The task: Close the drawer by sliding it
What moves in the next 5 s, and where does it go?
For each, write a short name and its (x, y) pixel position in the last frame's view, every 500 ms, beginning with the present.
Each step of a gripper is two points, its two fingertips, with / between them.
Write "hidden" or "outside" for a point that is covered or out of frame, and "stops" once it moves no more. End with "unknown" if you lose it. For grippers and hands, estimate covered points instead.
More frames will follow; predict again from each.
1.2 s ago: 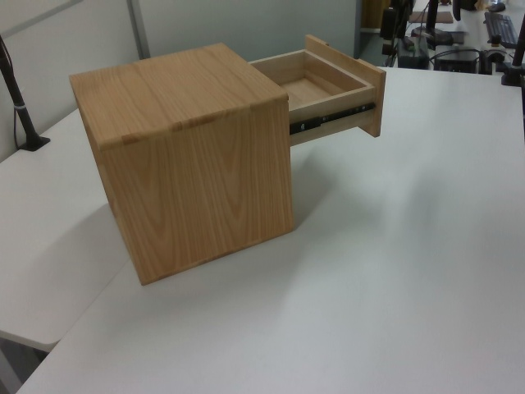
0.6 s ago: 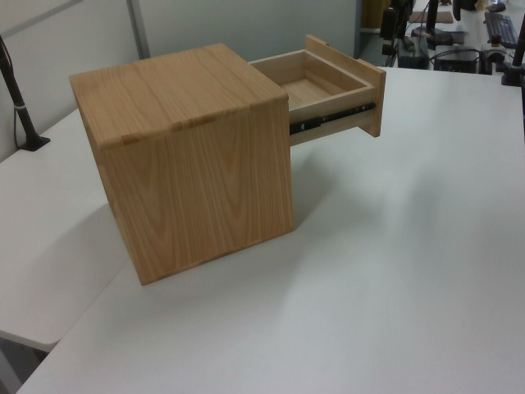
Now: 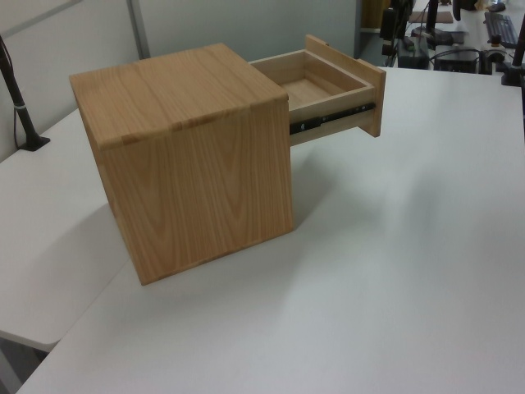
wooden drawer: (323, 92) (323, 92) (323, 92) (323, 92) (318, 93) (299, 97) (277, 103) hidden hidden hidden hidden
gripper: (399, 39)/(387, 55) (399, 37)/(395, 53) (396, 43)/(393, 57) (371, 64)/(370, 64) (352, 78)/(352, 78) (334, 87)/(334, 87) (306, 98)/(306, 98) (282, 100)/(282, 100) (271, 104)/(270, 104) (269, 102)/(269, 102) (301, 88)/(300, 89)

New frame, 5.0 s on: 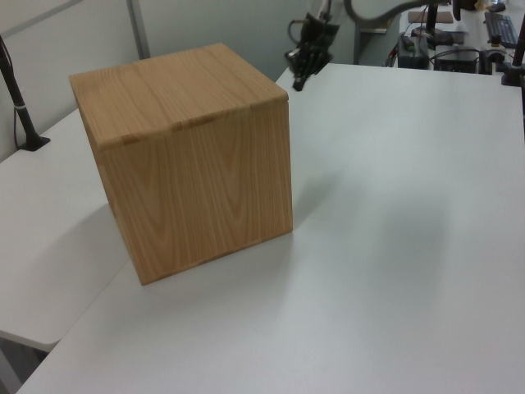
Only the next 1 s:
gripper: (297, 90)/(296, 90) (355, 58)/(345, 60) (394, 52)/(368, 62)

